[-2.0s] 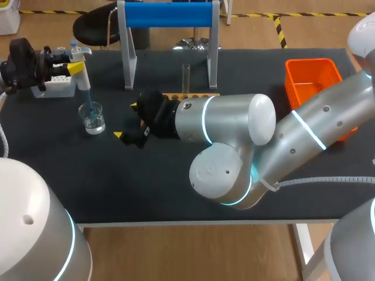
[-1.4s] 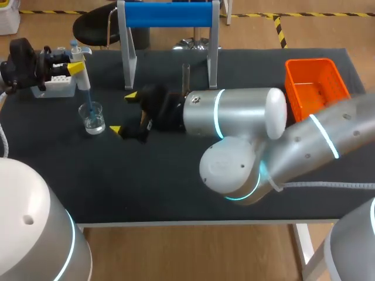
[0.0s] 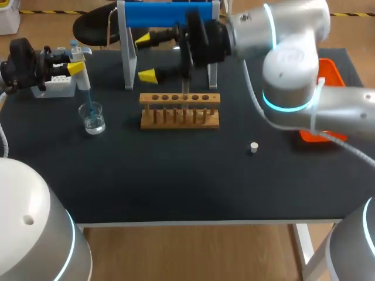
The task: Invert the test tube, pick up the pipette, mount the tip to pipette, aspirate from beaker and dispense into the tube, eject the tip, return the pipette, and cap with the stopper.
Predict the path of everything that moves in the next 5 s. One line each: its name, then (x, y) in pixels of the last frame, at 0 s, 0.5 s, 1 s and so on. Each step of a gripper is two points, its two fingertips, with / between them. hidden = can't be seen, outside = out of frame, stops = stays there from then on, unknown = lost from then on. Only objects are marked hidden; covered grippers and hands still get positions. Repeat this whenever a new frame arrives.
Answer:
robot's right gripper: (137, 75)/(133, 47) (116, 52)/(111, 31) (92, 35)/(92, 32) (76, 34)/(76, 34) (69, 35)/(69, 35) (63, 36)/(63, 36) (63, 38)/(63, 38) (64, 42)/(64, 42) (66, 50)/(66, 50) (64, 45)/(64, 45) (61, 29)/(61, 29)

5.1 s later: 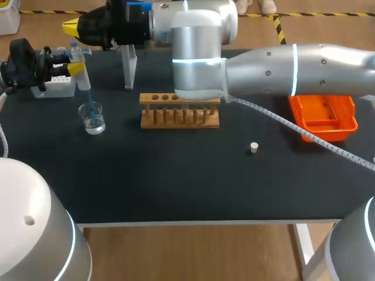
robot's right gripper: (62, 28)/(62, 28) (72, 27)/(73, 14) (130, 32)/(126, 7) (190, 43)/(184, 19) (210, 65)/(205, 42) (199, 80)/(195, 60) (189, 89)/(186, 69) (178, 91)/(177, 70) (177, 94)/(176, 74) stops

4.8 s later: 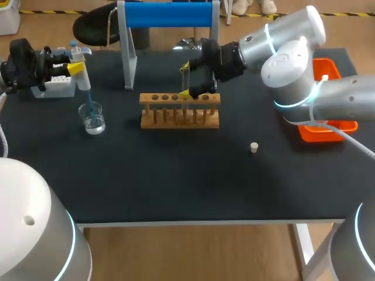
white pipette with blue tip: (81, 74) (81, 74) (81, 74) (81, 73) (81, 72) (81, 71) (79, 56) (94, 25) (137, 9) (156, 7) (157, 7)
robot's left gripper: (83, 57)/(83, 63) (83, 57)/(83, 63) (83, 57)/(83, 63) (83, 57)/(83, 63) (83, 57)/(83, 63) (83, 54)/(83, 60) (82, 38)/(82, 44) outside/(99, 5) outside outside outside

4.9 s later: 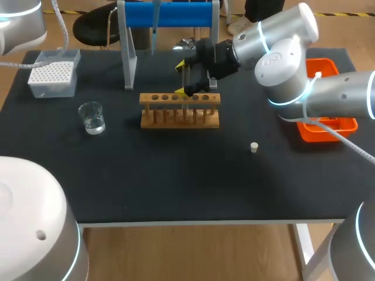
white pipette with blue tip: (156, 7) (163, 7) (180, 7) (184, 8) (188, 10) (188, 10) (187, 11) (187, 12) (185, 13) (186, 13) (189, 13)

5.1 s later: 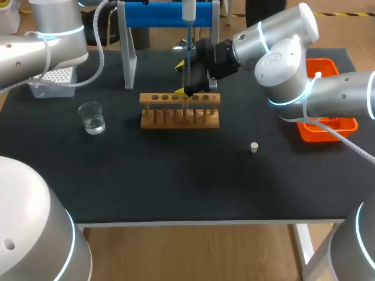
white pipette with blue tip: (189, 13) (189, 13) (189, 13) (188, 15) (186, 16) (187, 19) (187, 22) (188, 24) (189, 27) (189, 28) (189, 30)
robot's left gripper: outside outside outside outside outside outside outside/(194, 3) (197, 0)/(195, 6) (198, 3)/(196, 9) (198, 5)/(196, 11) (198, 7)/(196, 13)

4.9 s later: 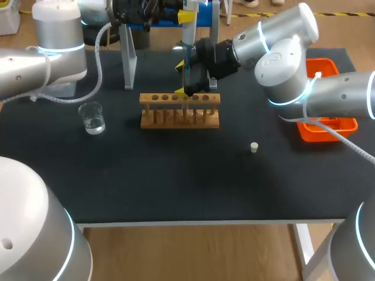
robot's right gripper: (175, 93)/(175, 72) (175, 93)/(175, 72) (175, 93)/(175, 72) (178, 90)/(179, 69) (198, 88)/(199, 65) (215, 80)/(217, 58) (235, 61)/(237, 39) (239, 26)/(241, 2) outside outside outside

